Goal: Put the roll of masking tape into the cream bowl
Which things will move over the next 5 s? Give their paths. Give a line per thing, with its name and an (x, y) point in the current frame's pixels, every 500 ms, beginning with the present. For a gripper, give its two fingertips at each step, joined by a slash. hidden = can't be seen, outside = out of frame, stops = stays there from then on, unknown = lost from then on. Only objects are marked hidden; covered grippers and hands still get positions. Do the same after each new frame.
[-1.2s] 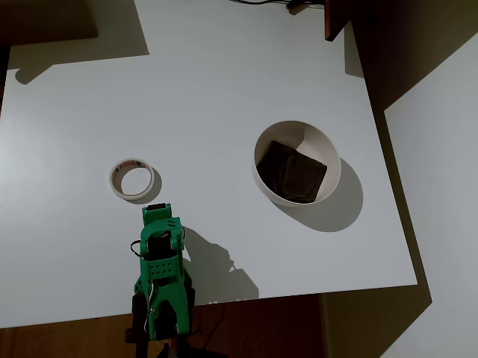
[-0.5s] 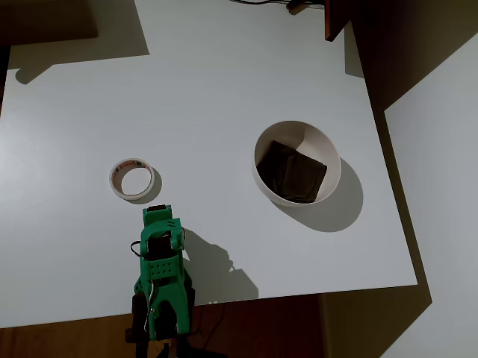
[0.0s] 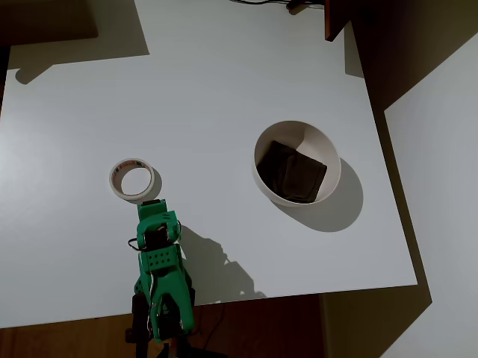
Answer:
roll of masking tape: (132, 179) (132, 179) (132, 179) (132, 179) (132, 179) (133, 178) (139, 173) (167, 156) (223, 148) (294, 148) (308, 161)
gripper: (154, 207)/(154, 207) (144, 199)/(144, 198) (143, 198)/(141, 185) (144, 198)/(142, 185) (143, 201)/(141, 189) (140, 203)/(140, 200) (139, 191)/(138, 188) (160, 176)/(160, 172) (219, 162)/(220, 159) (285, 163)/(287, 160) (298, 176)/(300, 174)

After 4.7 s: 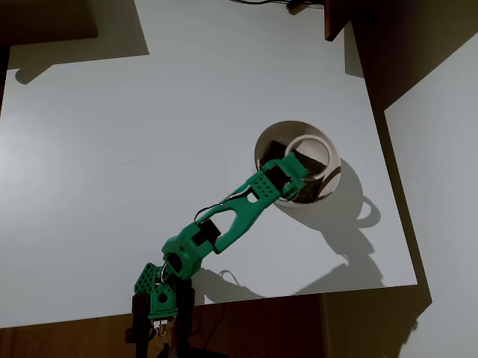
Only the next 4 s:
roll of masking tape: (308, 157) (308, 163) (299, 169) stops
gripper: (296, 171)/(298, 169) (297, 175)/(300, 173) (303, 170)/(304, 170) (267, 151)/(267, 151) (201, 151)/(201, 151) (166, 178)/(166, 178) (158, 197)/(158, 197) (159, 208)/(159, 208) (161, 210)/(160, 210)

